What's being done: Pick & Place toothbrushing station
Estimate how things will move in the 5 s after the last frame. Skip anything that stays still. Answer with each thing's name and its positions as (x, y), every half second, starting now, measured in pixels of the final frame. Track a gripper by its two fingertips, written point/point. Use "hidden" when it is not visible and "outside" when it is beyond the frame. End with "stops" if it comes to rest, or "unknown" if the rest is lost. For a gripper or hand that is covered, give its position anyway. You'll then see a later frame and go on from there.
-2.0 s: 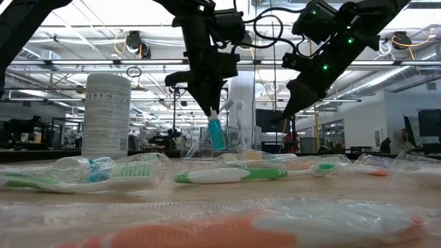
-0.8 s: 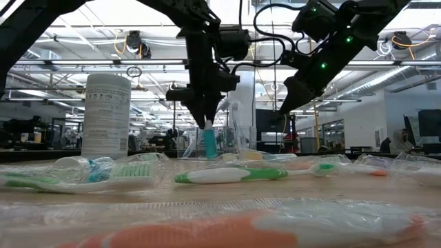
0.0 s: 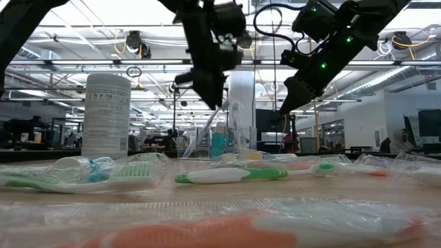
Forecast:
robot's left gripper: (219, 106)/(213, 109) (228, 107)/(227, 107) (225, 121)/(224, 123) (223, 119)/(222, 122) (218, 119)/(218, 122) (210, 77)/(209, 79) (118, 37)/(113, 30) (93, 95)/(89, 89) (121, 124)/(120, 123) (136, 136)/(136, 132) (138, 160)/(141, 156)

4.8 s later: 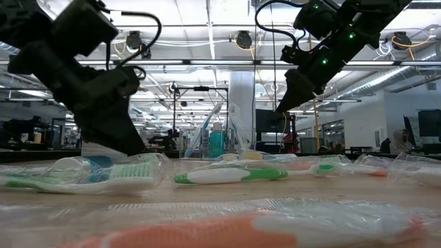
wrapped white and pale green toothbrush: (136, 161) (133, 161) (164, 106) (182, 74) (196, 93) (193, 121) (192, 128) stops
robot's left gripper: (139, 155)/(144, 149) (140, 158)/(141, 157) (180, 91)/(180, 91) (183, 48)/(183, 48) (200, 68)/(200, 68) (198, 100)/(198, 100) (192, 106)/(198, 107) (177, 75)/(186, 77) (170, 60)/(178, 61) (171, 63)/(179, 64) (172, 64)/(180, 64)
robot's right gripper: (280, 110)/(284, 109) (280, 110)/(284, 109) (280, 110)/(284, 109) (280, 110)/(284, 109) (280, 110)/(284, 109) (280, 110)/(284, 109) (280, 110)/(284, 109) (270, 103)/(276, 106) (249, 61)/(250, 69) (338, 143)/(333, 140) (340, 167)/(335, 164)

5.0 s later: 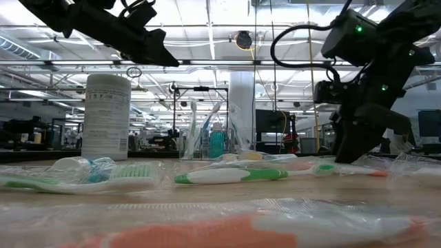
wrapped green toothbrush: (289, 163) (287, 159) (259, 99) (256, 74) (258, 86) (256, 107) (254, 115) (255, 119) stops
robot's left gripper: (172, 64)/(180, 64) (170, 60)/(178, 60) (152, 22)/(160, 19) (151, 20)/(158, 16) (151, 25)/(158, 22) (151, 25)/(158, 22) (151, 26)/(158, 22) (150, 33)/(157, 30) (154, 35)/(159, 30) stops
robot's right gripper: (340, 167)/(335, 164) (343, 166)/(343, 166) (301, 89)/(301, 89) (275, 34)/(275, 34) (272, 57)/(272, 57) (277, 81)/(277, 81) (265, 80)/(263, 73) (298, 77)/(303, 66) (268, 77)/(274, 72) (271, 92)/(274, 100) (300, 136)/(302, 134)

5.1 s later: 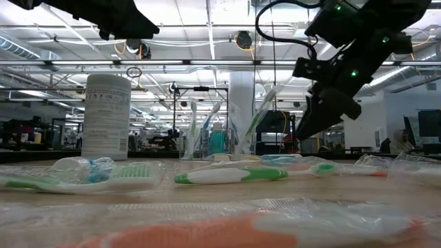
small blue mouthwash bottle: (279, 160) (279, 160) (275, 160) (268, 160) (268, 161) (270, 161) (262, 135) (252, 103) (244, 76) stops
robot's left gripper: (154, 35)/(160, 30) (154, 35)/(160, 30) (154, 34)/(160, 29) (154, 34)/(160, 29) (154, 34)/(160, 29) (154, 35)/(160, 29) (154, 34)/(160, 29) (155, 34)/(161, 27) (190, 50)/(194, 35) (217, 78)/(225, 62) (223, 73)/(229, 57)
robot's right gripper: (300, 136)/(299, 133) (295, 146)/(290, 141) (298, 161)/(291, 156) (294, 174)/(291, 171) (288, 165)/(285, 161) (293, 147)/(284, 147) (292, 180)/(283, 174) (280, 150)/(273, 147) (234, 80)/(235, 71) stops

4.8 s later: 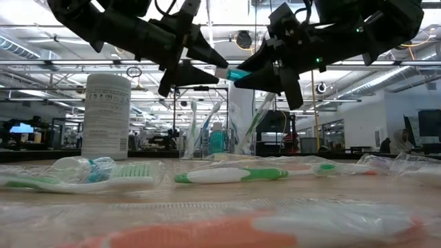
small blue mouthwash bottle: (243, 76) (241, 73) (235, 75) (222, 85) (212, 105) (218, 132) (219, 138) stops
robot's left gripper: (220, 79)/(228, 64) (224, 69)/(229, 59) (224, 70)/(227, 63) (205, 71)/(207, 69) (205, 97)/(204, 98) (208, 113)/(205, 116) (210, 111)/(207, 114) (204, 79)/(201, 81) (115, 53)/(109, 42) outside outside
robot's right gripper: (236, 82)/(236, 72) (234, 77)/(235, 67) (235, 78)/(236, 67) (241, 71)/(245, 63) (250, 97)/(251, 92) (256, 106)/(256, 100) stops

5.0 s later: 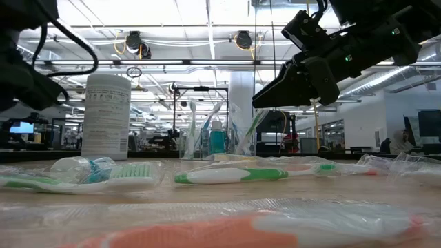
wrapped grey toothbrush: (10, 172) (17, 166) (70, 141) (195, 65) (197, 82) (203, 116) (203, 118) stops
robot's left gripper: outside outside (83, 128)/(83, 127) (200, 25)/(201, 25) (204, 48)/(204, 48) (207, 87)/(207, 87) (194, 101)/(195, 101) (190, 98)/(196, 100) (184, 62)/(190, 61) (187, 60)/(191, 59) (190, 58)/(194, 56)
robot's right gripper: (255, 103)/(255, 99) (255, 104)/(256, 100) (255, 104)/(256, 100) (255, 104)/(256, 100) (255, 104)/(256, 100) (256, 105)/(256, 101) (256, 106)/(256, 101) (261, 112)/(262, 110) (379, 77)/(369, 100) (412, 152)/(415, 162) (402, 182)/(403, 184)

